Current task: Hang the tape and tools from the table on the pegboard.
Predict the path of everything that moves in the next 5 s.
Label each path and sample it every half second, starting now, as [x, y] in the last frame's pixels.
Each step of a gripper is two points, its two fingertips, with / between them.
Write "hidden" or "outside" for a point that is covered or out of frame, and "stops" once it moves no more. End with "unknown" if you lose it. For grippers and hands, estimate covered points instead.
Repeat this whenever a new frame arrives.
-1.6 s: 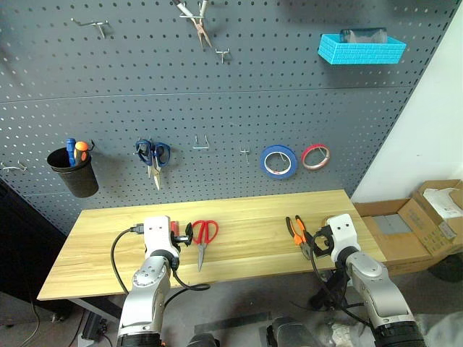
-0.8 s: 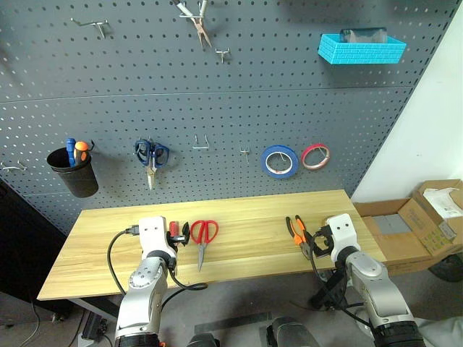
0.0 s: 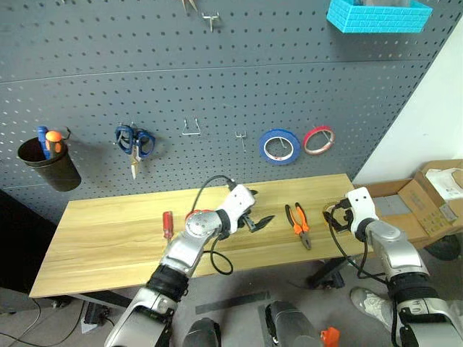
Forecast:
yellow tape roll: [335, 213] [335, 207] [336, 201] [337, 198] [328, 191] [289, 163] [257, 148] [252, 156] [248, 164] [252, 158] [253, 145]
orange and black pliers: [299, 225] [298, 219] [298, 213] [298, 210] [293, 215] [286, 223] [289, 228] [295, 232] [301, 235] [304, 234] [303, 222]
red scissors: [198, 231] [195, 227] [193, 223] [192, 221] [190, 229] [186, 239] [192, 241] [198, 240] [203, 239] [204, 238] [204, 227]
red-handled screwdriver: [169, 238] [165, 234] [162, 231] [160, 230] [159, 238] [158, 249] [163, 250] [169, 248] [175, 245] [175, 244] [174, 233]
left gripper: [258, 192]/[275, 215] [267, 195]/[281, 221] [276, 199]/[288, 226] [282, 198]/[293, 226] [260, 185]/[279, 209] [212, 179]/[240, 193] [183, 179]/[214, 186] [184, 180]/[215, 187] [184, 181]/[216, 188] [196, 208]/[224, 218] [222, 228]/[238, 255]
right gripper: [323, 212]/[353, 200] [323, 210]/[350, 198] [322, 207]/[346, 196] [323, 206]/[342, 197] [314, 201]/[320, 196] [274, 181]/[279, 175] [245, 166]/[250, 160] [241, 171]/[247, 166] [237, 176]/[243, 171] [256, 222]/[271, 198] [276, 219]/[290, 198]

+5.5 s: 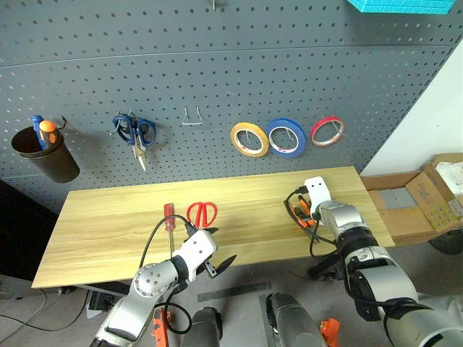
yellow tape roll: [250, 140] [241, 138] [243, 137] [245, 134] [242, 133] [242, 133] [244, 137] [247, 143] [249, 149] [259, 140] [267, 133]
orange and black pliers: [305, 216] [301, 215] [302, 214] [302, 213] [302, 212] [301, 212] [281, 178] [248, 122] [215, 67] [212, 61] [208, 64]
red scissors: [201, 224] [200, 223] [200, 223] [200, 221] [200, 220] [200, 220] [201, 222] [203, 225] [205, 228] [209, 221] [212, 215]
red-handled screwdriver: [170, 231] [169, 230] [169, 230] [168, 228] [168, 228] [168, 228] [170, 229] [172, 231] [175, 233] [179, 224] [181, 217]
left gripper: [218, 229]/[237, 255] [219, 229]/[236, 255] [217, 227]/[235, 253] [215, 229]/[233, 255] [214, 231]/[234, 257] [215, 229]/[235, 255] [204, 211]/[227, 231] [185, 182]/[213, 193] [165, 153]/[198, 155] [161, 149]/[195, 153] [153, 149]/[187, 155]
right gripper: [284, 202]/[305, 190] [290, 204]/[305, 191] [288, 204]/[307, 190] [275, 207]/[289, 192] [277, 203]/[289, 191] [278, 200]/[287, 192] [260, 168]/[268, 165] [229, 118]/[239, 119] [198, 69]/[211, 73] [196, 67]/[208, 71] [196, 75]/[206, 78]

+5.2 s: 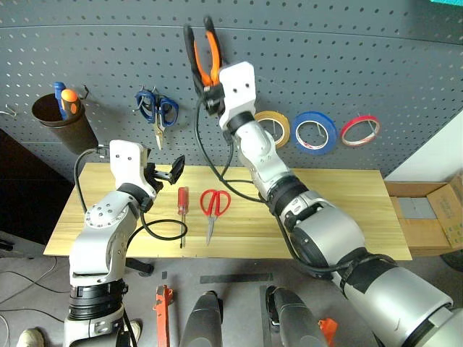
yellow tape roll: [271, 130] [263, 134] [253, 140] [247, 144] [243, 147] [261, 145] [261, 142] [262, 141] [264, 141] [266, 140] [269, 148]
orange and black pliers: [207, 66] [208, 94] [204, 106] [200, 114] [197, 119] [215, 114] [215, 110] [216, 109] [218, 108] [220, 108] [226, 116]
red scissors: [213, 213] [210, 217] [205, 223] [202, 227] [200, 228] [210, 223] [211, 221] [204, 213] [192, 201] [181, 189] [160, 160]
red-handled screwdriver: [182, 215] [179, 220] [174, 227] [171, 232] [170, 234] [180, 227] [180, 224] [180, 223] [181, 223] [182, 222] [186, 227]
left gripper: [149, 150]/[184, 155] [161, 160]/[199, 164] [182, 173]/[221, 176] [178, 201]/[218, 201] [158, 237]/[197, 236] [163, 235]/[201, 234] [176, 228]/[212, 230] [181, 222]/[209, 226] [177, 215]/[195, 217] [174, 207]/[180, 208] [156, 183]/[161, 184]
right gripper: [195, 78]/[205, 81] [215, 127]/[233, 117] [235, 166]/[263, 142] [234, 207]/[256, 174] [219, 249]/[224, 209] [212, 257]/[215, 217] [216, 254]/[221, 216] [218, 245]/[225, 208] [216, 233]/[226, 197] [215, 221]/[228, 186] [201, 190]/[221, 159]

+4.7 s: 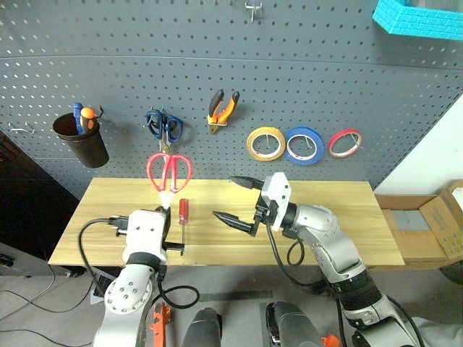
yellow tape roll: [266, 144] [272, 151] [271, 152] [269, 151] [269, 145] [266, 138] [263, 132] [265, 133] [270, 137] [275, 134] [277, 120]
orange and black pliers: [221, 111] [229, 120] [229, 121] [227, 119] [226, 113] [221, 105] [215, 97] [217, 97] [221, 99] [222, 95] [229, 78]
red scissors: [169, 183] [154, 145] [168, 145] [168, 144] [171, 139] [162, 133] [153, 127] [155, 128] [163, 130] [161, 125] [158, 108]
red-handled screwdriver: [183, 225] [187, 228] [187, 229] [187, 228] [186, 223] [181, 220] [176, 216] hidden hidden hidden [30, 29]
left gripper: [163, 205]/[169, 205] [150, 169]/[156, 170] [159, 167]/[170, 169] [150, 177]/[181, 179] [148, 219]/[183, 218] [160, 212]/[183, 212] [171, 205]/[182, 206] [134, 155]/[140, 155] [69, 69]/[76, 69] [22, 1]/[30, 3] [30, 23]/[37, 23]
right gripper: [212, 212]/[229, 179] [194, 176]/[216, 147] [192, 168]/[216, 140] [193, 178]/[214, 150] [194, 219]/[207, 187] [194, 221]/[205, 189] [193, 222]/[203, 192] [182, 189]/[199, 162] [167, 138]/[193, 115] [157, 99]/[189, 80] [169, 127]/[198, 109]

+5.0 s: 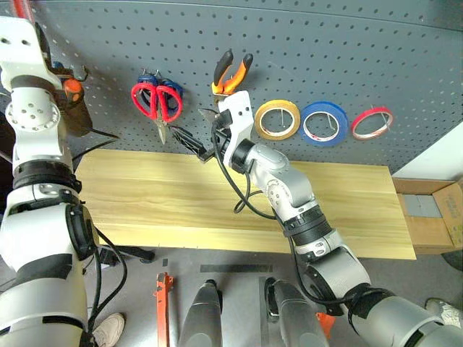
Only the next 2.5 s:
yellow tape roll: [277, 120] [275, 120] [275, 119] [278, 121] [272, 144] [255, 158]
orange and black pliers: [229, 78] [222, 79] [222, 78] [227, 81] [232, 110] [218, 132]
red scissors: [158, 108] [148, 111] [148, 109] [153, 109] [171, 134] [166, 155]
red-handled screwdriver: [30, 29] [24, 64] hidden [51, 85] hidden [89, 143]
left gripper: [30, 23]/[37, 23] [19, 49]/[27, 48] [1, 64]/[50, 59] [2, 40]/[55, 34] [99, 70]/[152, 70] [148, 204]/[190, 202]
right gripper: [169, 127]/[198, 109] [171, 130]/[201, 112] [171, 132]/[200, 113] [180, 129]/[208, 107] [225, 162]/[253, 140] [258, 197]/[287, 189]

